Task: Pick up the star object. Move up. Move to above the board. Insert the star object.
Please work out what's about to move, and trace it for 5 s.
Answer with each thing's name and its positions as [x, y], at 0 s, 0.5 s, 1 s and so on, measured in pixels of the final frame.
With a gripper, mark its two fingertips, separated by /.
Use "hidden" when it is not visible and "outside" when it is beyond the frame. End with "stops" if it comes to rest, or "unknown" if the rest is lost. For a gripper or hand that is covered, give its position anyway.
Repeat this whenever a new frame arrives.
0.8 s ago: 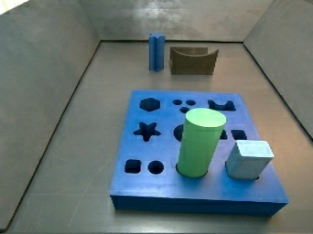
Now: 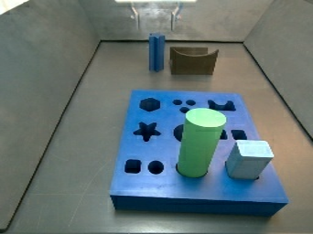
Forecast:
blue star peg: [156, 52] [156, 52] [157, 52] [158, 52] [158, 52] [159, 37] [160, 17] [161, 3] hidden hidden hidden
gripper: [172, 32]/[143, 33] [174, 47]/[145, 49] [167, 51]/[150, 52] [166, 51]/[153, 52] [166, 52]/[153, 53] [167, 37]/[154, 38] [169, 15]/[154, 16] outside outside outside outside

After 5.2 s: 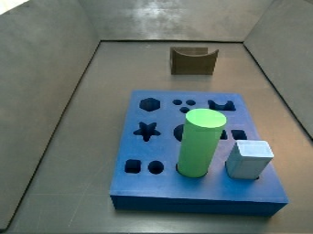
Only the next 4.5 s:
blue star peg: hidden hidden [147, 1] [129, 23] [139, 73] [142, 85] [146, 98] [148, 108] [147, 113] [147, 116]
gripper: outside outside outside [149, 20]/[117, 18] [156, 72]/[126, 71] [167, 100]/[141, 99] [163, 109]/[139, 107] [162, 109]/[139, 106] [162, 113]/[138, 108] [160, 123]/[139, 117]

